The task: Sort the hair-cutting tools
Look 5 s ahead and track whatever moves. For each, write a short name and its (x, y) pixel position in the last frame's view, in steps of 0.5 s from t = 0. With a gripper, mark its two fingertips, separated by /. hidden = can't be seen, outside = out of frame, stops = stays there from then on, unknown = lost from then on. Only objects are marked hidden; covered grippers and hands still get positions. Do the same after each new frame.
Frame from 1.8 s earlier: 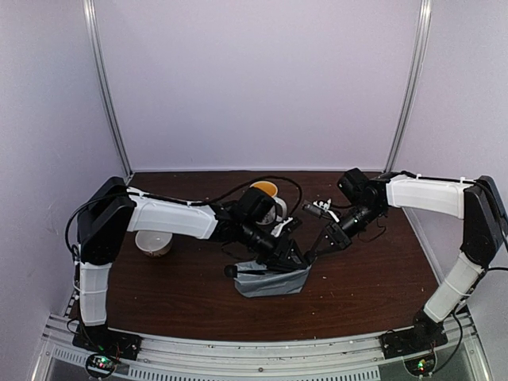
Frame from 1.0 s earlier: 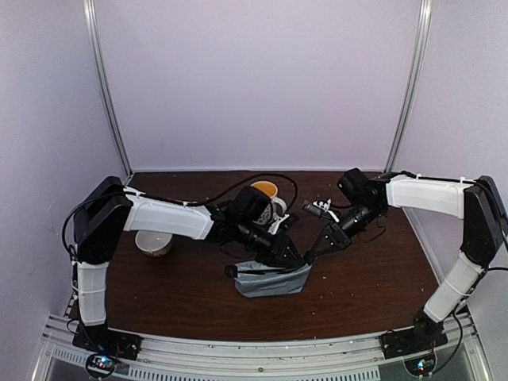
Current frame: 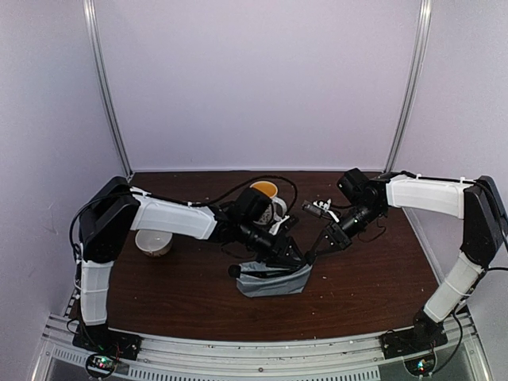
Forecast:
gray zippered pouch: (272, 278) (272, 277) (272, 277) (272, 277) (272, 277) (272, 278) (280, 275) (284, 274) stops
robot's left gripper: (297, 266)/(305, 263) (300, 260)/(308, 257) (301, 263)/(307, 261) (301, 266)/(305, 264) (302, 266)/(303, 265) (299, 259)/(299, 259) (282, 267)/(283, 267) (296, 257)/(305, 256) (302, 263)/(312, 259) (307, 262)/(316, 258) (312, 260)/(314, 259)
robot's right gripper: (311, 253)/(312, 253) (311, 254)/(312, 253) (311, 254)/(312, 254) (311, 255)/(311, 255) (312, 255)/(312, 255) (312, 253)/(312, 252) (322, 243)/(322, 242) stops

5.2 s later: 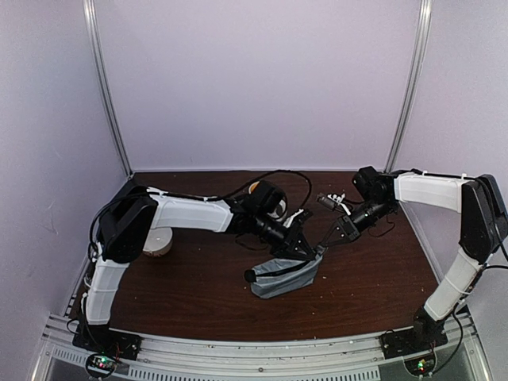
robot's left gripper: (313, 259)/(314, 259) (310, 260)/(314, 258) (310, 259)/(317, 257) (311, 259)/(314, 258) (312, 258)/(312, 258) (311, 258)/(316, 257) (311, 258)/(316, 256) (315, 258)/(315, 258) (308, 261)/(308, 261) (282, 277)/(282, 277) (262, 289)/(263, 289)
robot's right gripper: (323, 244)/(323, 244) (323, 244)/(323, 244) (323, 244)/(323, 244) (323, 244)/(323, 244) (323, 244)/(323, 244) (323, 244)/(323, 244) (323, 244)/(323, 244) (323, 245)/(323, 244) (324, 243)/(324, 243) (326, 240)/(326, 240) (332, 237)/(333, 237)

